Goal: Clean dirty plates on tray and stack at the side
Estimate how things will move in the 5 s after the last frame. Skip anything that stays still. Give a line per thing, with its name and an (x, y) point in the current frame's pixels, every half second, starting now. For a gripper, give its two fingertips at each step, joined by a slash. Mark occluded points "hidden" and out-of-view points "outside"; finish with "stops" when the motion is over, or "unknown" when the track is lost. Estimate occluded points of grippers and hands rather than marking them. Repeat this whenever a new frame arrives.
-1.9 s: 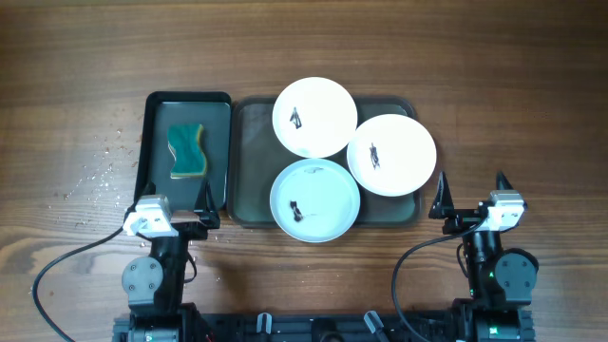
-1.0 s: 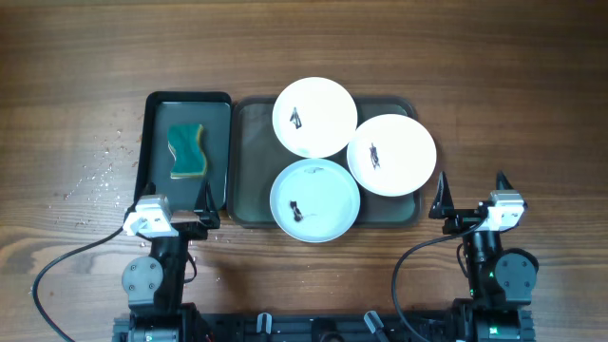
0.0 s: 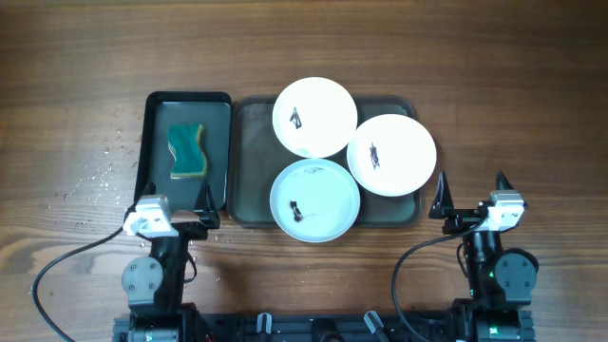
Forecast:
robot's left gripper: (155, 182)/(204, 180) (155, 182)/(204, 180) (155, 182)/(204, 180) (155, 182)/(204, 180) (157, 177)/(208, 178) (141, 153)/(195, 147) (176, 143)/(219, 134) (168, 147)/(205, 138) (188, 151)/(192, 149) (189, 152)/(196, 150) (187, 152)/(198, 148)

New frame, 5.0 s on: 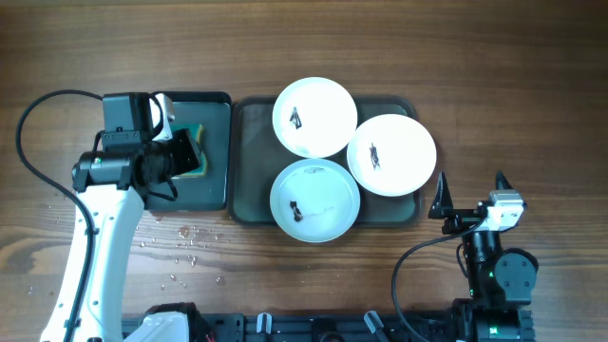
robot's left gripper: (187, 152)/(198, 148) (175, 149)/(193, 143) (170, 147)/(198, 139) (172, 148)/(200, 142) (178, 151)/(203, 146) (174, 149)/(201, 144) (182, 157)/(199, 152) (184, 143)/(184, 143) (188, 142)/(188, 142) (193, 141)/(193, 141) (193, 141)/(193, 141)
robot's right gripper: (444, 174)/(496, 173) (444, 174)/(496, 173) (444, 174)/(496, 173) (444, 174)/(496, 173) (444, 174)/(496, 173) (444, 174)/(496, 173) (444, 174)/(496, 173) (444, 174)/(496, 173) (444, 174)/(496, 173) (444, 174)/(497, 173) (433, 177)/(474, 177)

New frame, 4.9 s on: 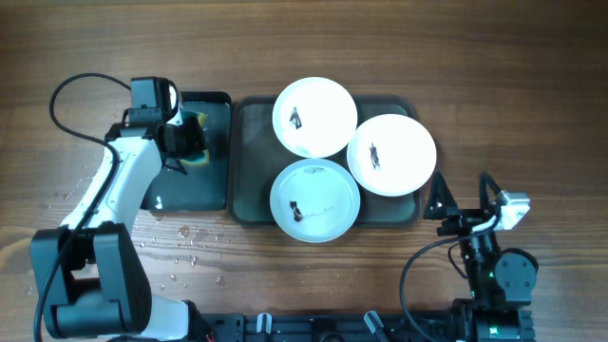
robot's right gripper: (439, 174)/(482, 174) (449, 147)/(499, 148) (426, 103)/(469, 112) (373, 108)/(388, 107) (363, 103)/(381, 101) (355, 113)/(368, 111) (356, 109)/(364, 108) (353, 104)/(359, 102) (353, 104)/(358, 103) (349, 111)/(358, 110) (349, 112)/(355, 111)

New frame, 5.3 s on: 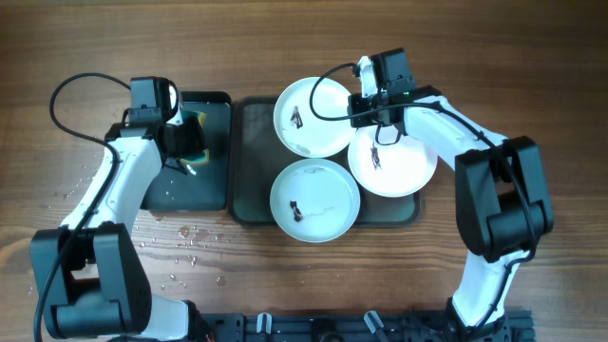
green and yellow sponge: (192, 139) (192, 139) (192, 139) (192, 139) (192, 139) (192, 136) (192, 136) (192, 136) (192, 136) (187, 111) (209, 89)
white plate: (315, 117) (315, 117) (313, 117) (313, 117) (313, 117) (313, 117) (314, 117) (314, 117) (313, 117) (310, 119) (304, 122)
robot's left gripper: (193, 140)/(193, 140) (193, 140)/(193, 140) (193, 140)/(193, 140) (193, 140)/(193, 140) (193, 140)/(193, 140) (192, 137)/(193, 137) (192, 137)/(193, 137) (192, 138)/(193, 137) (193, 138)/(193, 138) (189, 116)/(190, 116) (201, 84)/(201, 84)
robot's right gripper: (349, 110)/(355, 108) (351, 109)/(357, 108) (352, 109)/(357, 108) (352, 109)/(357, 108) (353, 108)/(355, 108) (351, 110)/(357, 109) (350, 113)/(356, 113) (350, 112)/(356, 111) (353, 110)/(353, 110) (352, 111)/(352, 111) (342, 117)/(342, 117)

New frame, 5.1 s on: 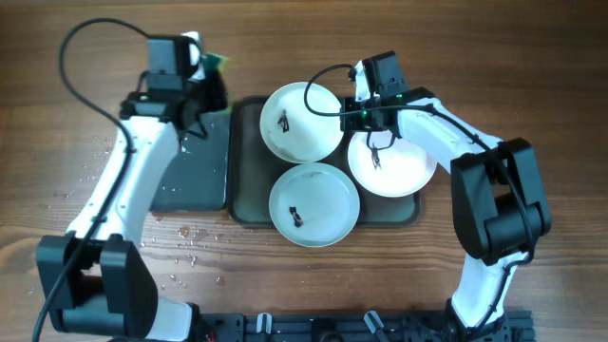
green and yellow sponge: (215, 85) (262, 102) (276, 114) (276, 122) (275, 130) (284, 133) (282, 127) (277, 119) (274, 114) (283, 122) (307, 125)
white plate: (302, 123) (300, 123) (299, 126) (297, 130) (293, 136) stops
robot's left gripper: (215, 85)/(215, 85) (274, 108)/(274, 108) (278, 116)/(279, 116) (278, 118)/(278, 118) (274, 129)/(274, 129) (285, 133)/(286, 133) (303, 142)/(303, 142) (277, 126)/(277, 126) (275, 115)/(276, 115) (284, 123)/(284, 123) (310, 124)/(310, 124)
robot's right gripper: (342, 117)/(342, 117) (338, 119)/(338, 119) (339, 124)/(339, 124) (331, 130)/(331, 130) stops

